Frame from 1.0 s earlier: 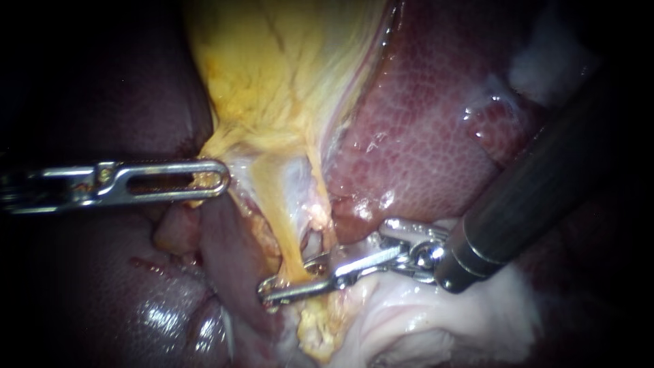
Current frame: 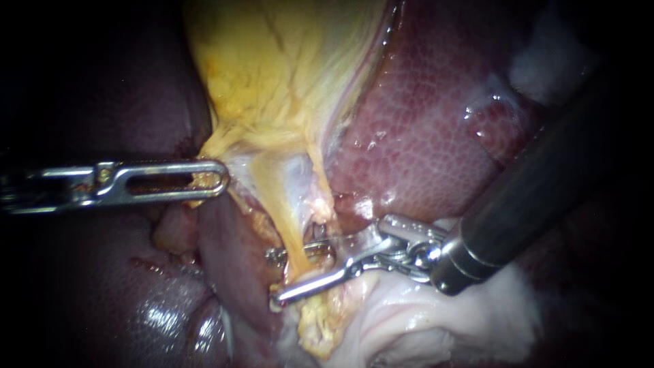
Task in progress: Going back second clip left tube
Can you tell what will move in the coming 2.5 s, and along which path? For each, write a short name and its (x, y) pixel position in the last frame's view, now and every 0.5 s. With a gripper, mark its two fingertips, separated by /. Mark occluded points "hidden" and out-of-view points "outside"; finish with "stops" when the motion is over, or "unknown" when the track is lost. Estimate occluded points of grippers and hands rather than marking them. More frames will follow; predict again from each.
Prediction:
yellow gallbladder with ducts: (287, 100) (287, 102) (287, 101) (291, 101) (305, 101) (317, 101)
white surgical clip: (301, 282) (305, 287) (296, 274) (300, 275) (309, 277) (315, 278)
left gripper: (227, 176)/(226, 182) (227, 176)/(226, 182) (226, 176)/(225, 182) (240, 183)/(239, 189) (279, 193)/(278, 199) (308, 194)/(306, 200)
right gripper: (268, 255)/(276, 300) (279, 271)/(295, 318) (312, 245)/(329, 291) (374, 200)/(389, 254) (393, 187)/(408, 245) (393, 189)/(408, 247)

